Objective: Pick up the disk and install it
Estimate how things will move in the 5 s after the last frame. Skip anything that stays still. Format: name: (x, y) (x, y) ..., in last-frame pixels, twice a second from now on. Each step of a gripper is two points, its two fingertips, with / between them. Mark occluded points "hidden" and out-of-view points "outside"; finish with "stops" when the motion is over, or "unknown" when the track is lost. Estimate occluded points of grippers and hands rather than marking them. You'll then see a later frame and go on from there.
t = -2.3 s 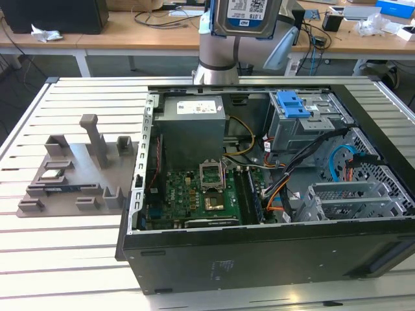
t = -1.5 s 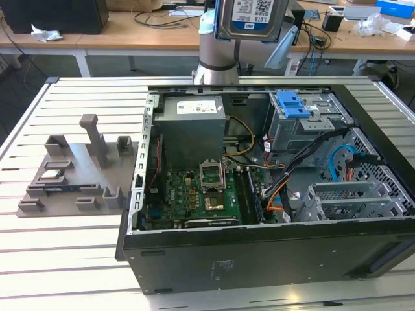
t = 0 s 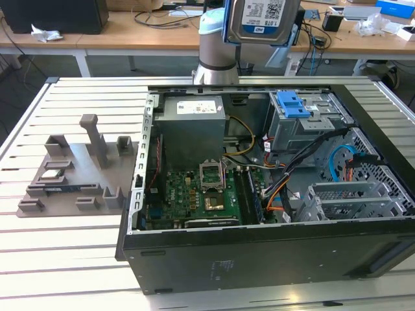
hard drive in blue caddy: (262, 3) (266, 4) (271, 4) (283, 5) (290, 5) (294, 6) (296, 6) (300, 7) (304, 9) (311, 12) (312, 14)

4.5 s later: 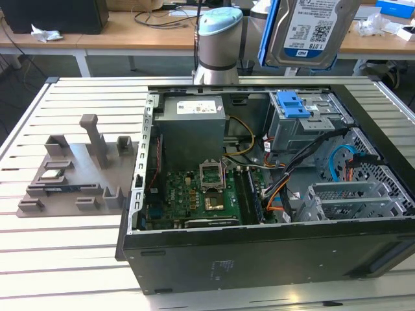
hard drive in blue caddy: (311, 12) (312, 14) (314, 15) (314, 18) (312, 19) (312, 19) (313, 21) (315, 24) (322, 31) (328, 41) (330, 51)
gripper: outside outside outside outside outside outside outside outside/(301, 1) (299, 1)/(307, 10) (304, 11)/(312, 21) (307, 21)/(315, 33)

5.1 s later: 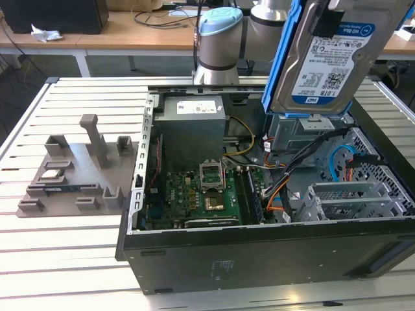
hard drive in blue caddy: (331, 53) (331, 67) (332, 78) (333, 84) (334, 91) (335, 97) (336, 102) (337, 106) (338, 110) (340, 116) (344, 121)
gripper: (307, 24)/(315, 36) (306, 38)/(314, 51) (308, 50)/(317, 64) (310, 56)/(319, 71) (311, 63)/(320, 78) (312, 69)/(322, 85) (313, 74)/(322, 90) (313, 78)/(322, 94) (313, 82)/(322, 99) (313, 91)/(322, 109) (319, 95)/(329, 112)

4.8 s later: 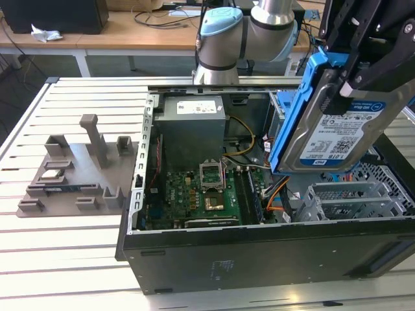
hard drive in blue caddy: (341, 121) (349, 121) (356, 121) (361, 122) (367, 124) (372, 125) (376, 129) (379, 137) (386, 139) (390, 142) (392, 144)
gripper: (316, 94)/(325, 111) (327, 96)/(337, 113) (331, 96)/(342, 113) (340, 98)/(351, 116) (344, 100)/(356, 117) (348, 101)/(360, 118) (351, 105)/(363, 122) (355, 114)/(367, 131) (364, 116)/(375, 133) (368, 118)/(380, 134) (373, 120)/(385, 137)

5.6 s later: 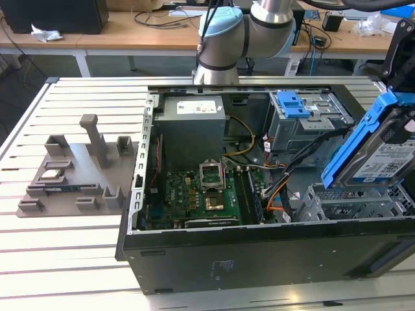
hard drive in blue caddy: (394, 147) (394, 146) (393, 146) (392, 145) (389, 147) (385, 149) (382, 153) (379, 157) (376, 161) (373, 164) (370, 169)
gripper: (373, 123)/(384, 140) (373, 123)/(384, 140) (373, 123)/(384, 140) (371, 122)/(382, 138) (366, 122)/(377, 137) (364, 126)/(375, 141) (363, 128)/(374, 143) (360, 132)/(371, 147) (357, 137)/(367, 152) (353, 142)/(363, 157) (349, 149)/(358, 164)

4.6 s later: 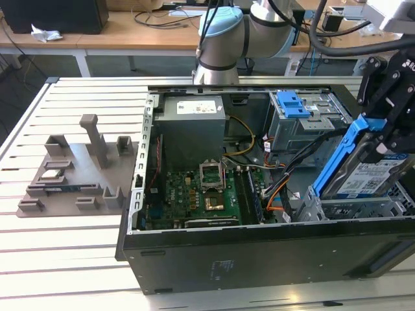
hard drive in blue caddy: (373, 165) (369, 170) (351, 192) (338, 207) stops
gripper: (352, 144)/(361, 159) (349, 149)/(357, 165) (348, 150)/(357, 165) (347, 148)/(359, 167) (350, 154)/(355, 162) (352, 158)/(352, 158) (352, 158)/(352, 158) (363, 157)/(363, 157) (379, 154)/(379, 155) (383, 153)/(383, 154) (383, 153)/(383, 154)

